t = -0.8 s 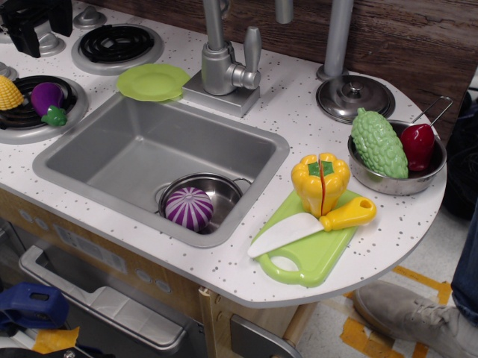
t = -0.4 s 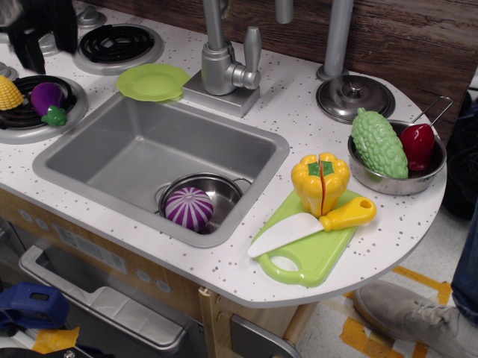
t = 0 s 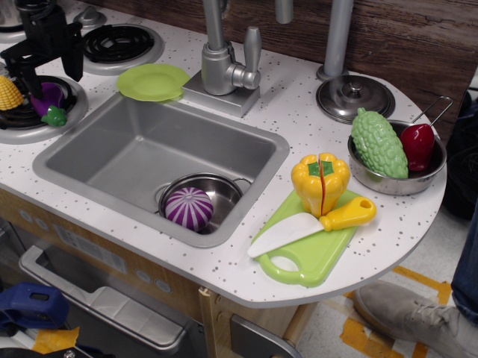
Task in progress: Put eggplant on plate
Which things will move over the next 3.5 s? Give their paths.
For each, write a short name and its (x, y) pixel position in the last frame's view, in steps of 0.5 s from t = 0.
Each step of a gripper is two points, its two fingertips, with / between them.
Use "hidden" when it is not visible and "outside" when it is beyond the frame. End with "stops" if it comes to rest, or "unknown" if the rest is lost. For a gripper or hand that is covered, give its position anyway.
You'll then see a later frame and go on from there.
purple toy eggplant: (49, 104) (49, 104) (49, 104) (48, 103) (46, 98) (61, 89) (94, 61) (127, 49)
black robot gripper: (39, 98)/(78, 81) (21, 97)/(64, 81) (20, 102)/(63, 85) (24, 110)/(66, 94) (26, 110)/(64, 95) (43, 100)/(76, 84) (78, 72)/(108, 55) (111, 60)/(139, 44)

